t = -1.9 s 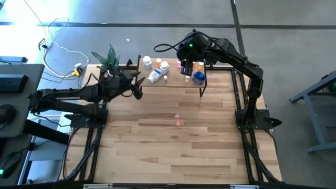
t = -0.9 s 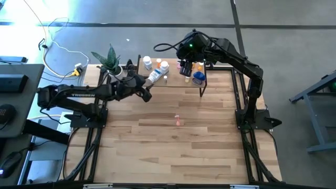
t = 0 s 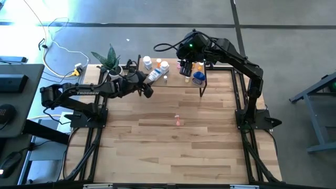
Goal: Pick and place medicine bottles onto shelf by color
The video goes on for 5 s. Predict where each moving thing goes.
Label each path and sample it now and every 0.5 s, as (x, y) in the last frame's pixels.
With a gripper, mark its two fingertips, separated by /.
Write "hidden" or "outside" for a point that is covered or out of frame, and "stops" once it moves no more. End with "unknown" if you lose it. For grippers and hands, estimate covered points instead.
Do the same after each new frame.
white bottle with blue label: (155, 75) (155, 75) (156, 75) (156, 75) (154, 76) (152, 77) (149, 78) (146, 83) (142, 104) (137, 125) (137, 127)
robot's left gripper: (148, 75)/(154, 81) (149, 75)/(154, 81) (150, 78)/(153, 84) (149, 79)/(152, 83) (149, 77)/(152, 81) (148, 79)/(151, 83) (143, 79)/(146, 83) (141, 83)/(143, 88) (141, 95)/(141, 101) (140, 105)/(139, 110) (135, 108)/(135, 116)
robot's right gripper: (178, 61)/(181, 53) (178, 61)/(181, 53) (178, 61)/(181, 53) (178, 61)/(181, 53) (178, 61)/(181, 53) (178, 61)/(181, 53) (178, 61)/(181, 53) (172, 69)/(174, 62) (168, 86)/(169, 80) (166, 96)/(167, 88) (165, 101)/(167, 94)

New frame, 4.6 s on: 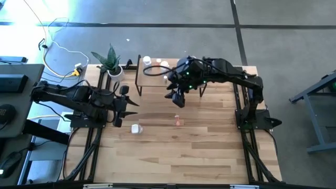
white bottle with blue label: (136, 129) (138, 127) (138, 127) (139, 128) (139, 128) (138, 128) (140, 129) (155, 123) (162, 110) (161, 96) (159, 83)
robot's left gripper: (139, 106)/(138, 112) (135, 110)/(136, 118) (137, 118)/(138, 124) (137, 119)/(141, 126) (137, 123)/(142, 129) (137, 125)/(141, 130) (138, 127)/(140, 131) (153, 122)/(153, 125) (160, 108)/(159, 112) (162, 95)/(161, 99) (162, 83)/(160, 87)
robot's right gripper: (165, 97)/(167, 90) (165, 101)/(167, 94) (165, 102)/(167, 94) (165, 102)/(167, 95) (166, 103)/(168, 95) (167, 103)/(168, 95) (166, 105)/(168, 98) (164, 111)/(167, 104) (158, 106)/(162, 99) (155, 100)/(160, 92) (155, 73)/(162, 67)

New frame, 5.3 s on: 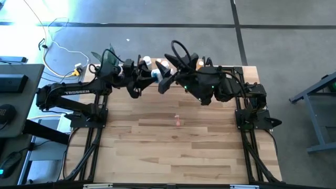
white bottle with blue label: (158, 76) (154, 63) (155, 55) (154, 52) (154, 57) (154, 60) (155, 59) (157, 57) (161, 53) (167, 52) (172, 58)
robot's left gripper: (160, 74)/(158, 79) (155, 62)/(154, 67) (152, 54)/(154, 61) (151, 51)/(155, 58) (153, 55)/(156, 61) (153, 59)/(157, 64) (153, 58)/(157, 64) (152, 58)/(157, 65) (150, 55)/(156, 64) (151, 59)/(158, 68) (158, 72)/(161, 81)
robot's right gripper: (157, 61)/(165, 55) (158, 50)/(166, 45) (164, 34)/(174, 31) (163, 42)/(170, 45) (159, 47)/(166, 50) (158, 51)/(165, 54) (160, 52)/(164, 54) (160, 52)/(164, 54) (162, 47)/(167, 47) (167, 49)/(172, 45) (174, 55)/(178, 50)

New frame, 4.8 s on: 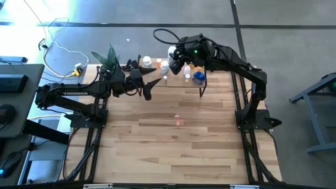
white bottle with blue label: (172, 55) (171, 62) hidden hidden hidden (193, 64) (179, 68) (175, 72) stops
robot's left gripper: (156, 68)/(161, 77) (154, 69)/(158, 78) (152, 67)/(156, 75) (151, 65)/(156, 73) (151, 64)/(155, 73) (151, 64)/(155, 73) (147, 62)/(152, 69) (145, 59)/(150, 66) stops
robot's right gripper: (170, 54)/(174, 49) (172, 60)/(176, 55) (177, 66)/(182, 61) (188, 64)/(192, 59) (204, 62)/(209, 57) (192, 62)/(198, 58) (175, 65)/(179, 60) (172, 73)/(175, 68) (171, 75)/(174, 70) stops

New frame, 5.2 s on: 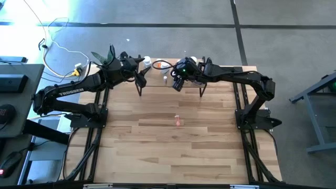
robot's left gripper: (145, 59)/(151, 67) (145, 60)/(150, 68) (143, 62)/(149, 70) (142, 62)/(147, 69) (143, 66)/(147, 74) (138, 80)/(141, 88) (135, 95)/(137, 102) (133, 101)/(134, 109) stops
robot's right gripper: (173, 77)/(177, 70) (174, 74)/(178, 68) (173, 77)/(177, 70) (171, 80)/(176, 74) (167, 98)/(172, 93) (170, 109)/(176, 107) (170, 113)/(177, 111) (171, 121)/(178, 119) (174, 123)/(180, 121) (176, 124)/(181, 123) (177, 125)/(179, 125)

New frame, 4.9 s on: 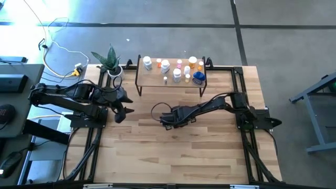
robot's left gripper: (133, 102)/(134, 110) (133, 108)/(133, 116) (135, 111)/(133, 120) (142, 111)/(139, 120) (144, 113)/(142, 121) (144, 115)/(143, 119) (145, 114)/(143, 119) (144, 116)/(143, 119) (144, 115)/(143, 119) (143, 115)/(142, 119) (140, 113)/(139, 117)
robot's right gripper: (178, 125)/(180, 124) (164, 125)/(166, 123) (150, 120)/(151, 118) (146, 121)/(147, 118) (146, 121)/(147, 118) (146, 121)/(147, 118) (146, 121)/(147, 119) (146, 121)/(147, 119) (146, 121)/(147, 118) (147, 121)/(150, 113) (148, 114)/(152, 108)

